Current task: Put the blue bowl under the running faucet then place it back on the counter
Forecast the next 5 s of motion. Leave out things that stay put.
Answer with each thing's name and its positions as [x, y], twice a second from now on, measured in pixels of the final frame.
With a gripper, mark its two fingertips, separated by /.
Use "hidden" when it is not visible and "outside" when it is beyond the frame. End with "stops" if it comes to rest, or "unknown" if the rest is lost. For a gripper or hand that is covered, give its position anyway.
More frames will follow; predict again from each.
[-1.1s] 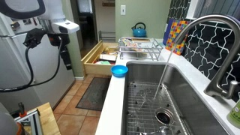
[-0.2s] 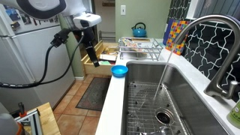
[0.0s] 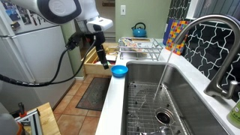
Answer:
blue bowl: [119, 71] [119, 71] [119, 71] [121, 72] [127, 72] [136, 71] [146, 70] [153, 69] [157, 68] [159, 69] [157, 70]
gripper: [107, 68]/[104, 61] [119, 75]/[116, 67] [121, 79]/[118, 73] [122, 79]/[122, 77] [129, 77]/[129, 77] [133, 77]/[133, 76] [146, 76]/[146, 75] [151, 75]/[151, 74] [154, 74]/[154, 73] stops

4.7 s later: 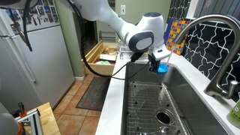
blue bowl: [159, 69] [154, 70] [149, 71] [137, 69] [123, 69] [118, 72] [117, 73] stops
gripper: [156, 74]/[156, 74] [155, 74]/[155, 74] [148, 76]/[148, 75] [139, 74]/[138, 74] [127, 73]/[127, 73] [122, 76]/[122, 75] [126, 77]/[122, 73] [135, 69]/[127, 60] [150, 62]/[143, 53] [154, 72]/[150, 63] [151, 68]/[149, 59]

